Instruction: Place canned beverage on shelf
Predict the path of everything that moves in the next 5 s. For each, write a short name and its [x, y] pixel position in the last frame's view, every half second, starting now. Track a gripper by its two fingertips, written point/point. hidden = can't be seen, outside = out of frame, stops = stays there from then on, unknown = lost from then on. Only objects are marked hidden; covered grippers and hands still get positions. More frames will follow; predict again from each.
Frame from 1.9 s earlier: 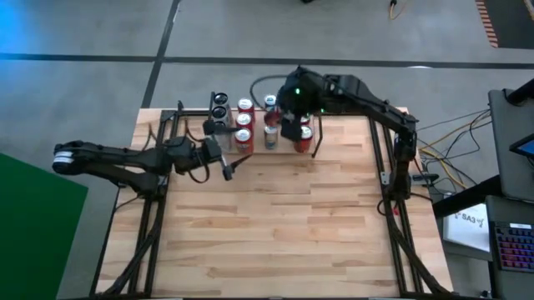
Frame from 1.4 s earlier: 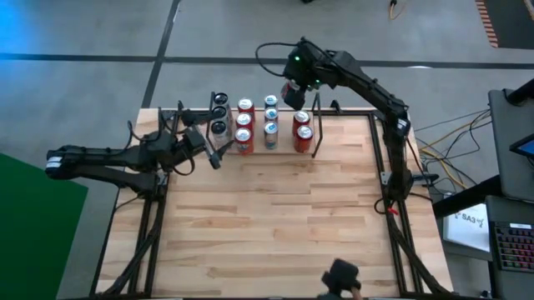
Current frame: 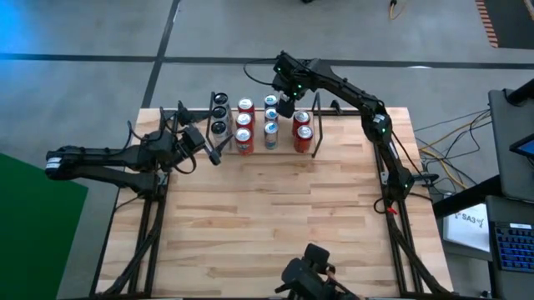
dark red soda can: [284, 103] [282, 109] [282, 111] [284, 114] stops
robot's left gripper: [218, 112]/[232, 134] [218, 112]/[232, 134] [218, 112]/[232, 134] [218, 113]/[232, 135] [218, 113]/[232, 135] [218, 113]/[232, 135] [218, 113]/[232, 135] [219, 116]/[233, 138] [224, 123]/[235, 146] [218, 117]/[230, 140] [216, 111]/[225, 126]
robot's right gripper: [283, 106]/[289, 94] [280, 109]/[286, 97] [279, 111]/[285, 99] [282, 116]/[287, 105] [281, 117]/[287, 105] [280, 118]/[286, 105] [281, 107]/[289, 94] [287, 107]/[291, 99] [280, 109]/[285, 102] [282, 107]/[283, 107] [282, 105]/[282, 105]

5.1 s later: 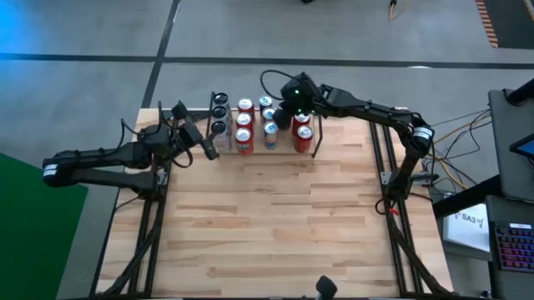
robot's right gripper: [280, 105]/[280, 105] [277, 107]/[277, 107] [277, 110]/[277, 110] [278, 108]/[278, 108] [272, 113]/[272, 113] [276, 113]/[276, 113] [274, 126]/[274, 126] [276, 126]/[276, 126] [277, 133]/[277, 133] [274, 134]/[274, 134] [276, 126]/[276, 126]

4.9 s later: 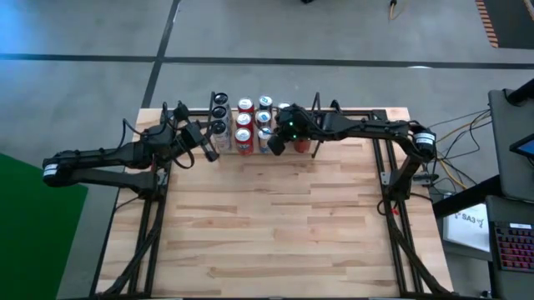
robot's right gripper: [274, 130]/[274, 130] [286, 100]/[286, 100] [284, 104]/[284, 104] [283, 108]/[283, 108] [283, 111]/[283, 111] [283, 113]/[283, 113] [284, 111]/[284, 111] [283, 115]/[283, 115] stops

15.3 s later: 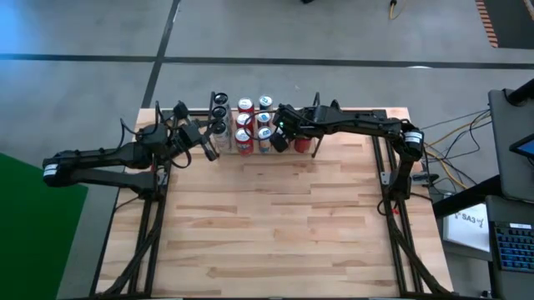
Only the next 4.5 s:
robot's left gripper: [222, 118]/[222, 118] [225, 123]/[225, 123] [227, 137]/[227, 137] stops
robot's right gripper: [287, 130]/[287, 130] [283, 125]/[283, 125] [283, 122]/[283, 122] [281, 116]/[281, 116] [295, 112]/[295, 112] [284, 121]/[284, 121] [285, 126]/[285, 126] [286, 130]/[286, 130] [285, 132]/[285, 132] [286, 127]/[286, 127]

